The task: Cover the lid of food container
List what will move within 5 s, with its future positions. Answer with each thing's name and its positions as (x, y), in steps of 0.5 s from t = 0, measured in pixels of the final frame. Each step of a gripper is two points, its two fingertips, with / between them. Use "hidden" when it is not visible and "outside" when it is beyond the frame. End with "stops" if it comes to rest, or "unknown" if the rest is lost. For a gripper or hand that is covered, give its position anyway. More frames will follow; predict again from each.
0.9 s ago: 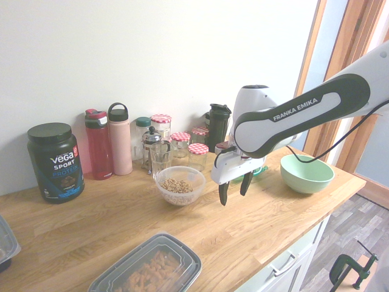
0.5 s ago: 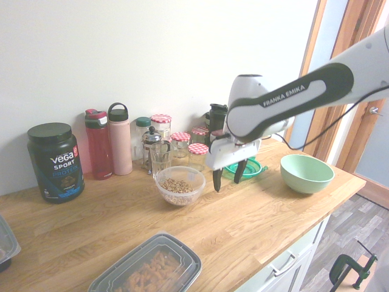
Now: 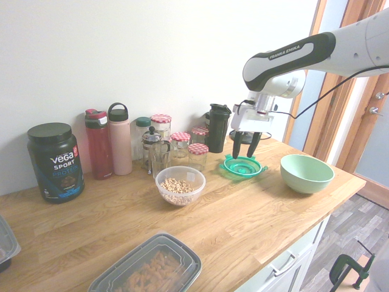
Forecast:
green plastic lid: (243, 167) (243, 167) (243, 167) (241, 167) (239, 168) (237, 169) (236, 170) (234, 162) (233, 139) (226, 133) (215, 138)
robot gripper: (235, 158)/(249, 157) (249, 151)/(260, 155) (249, 155)/(259, 160) (246, 159)/(257, 164) (243, 163)/(255, 167) (244, 167)/(255, 169) (245, 170)/(252, 171) (246, 163)/(250, 163) (244, 136)/(249, 135) (236, 125)/(240, 123) (220, 129)/(223, 127)

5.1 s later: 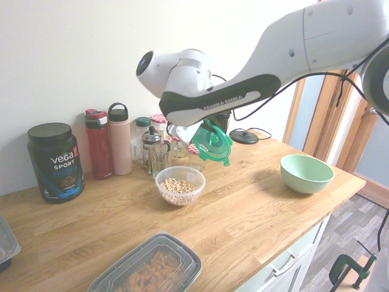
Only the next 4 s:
green plastic lid: (211, 141) (204, 139) (193, 149) (187, 158) (184, 164) (181, 168) (179, 172) (178, 176) (176, 181)
robot gripper: (215, 132)/(218, 129) (205, 133)/(206, 130) (190, 145)/(191, 140) (182, 155)/(183, 151) (178, 162)/(179, 158) (174, 168)/(175, 162) (168, 171)/(174, 161) (162, 172)/(175, 158) (155, 174)/(176, 155)

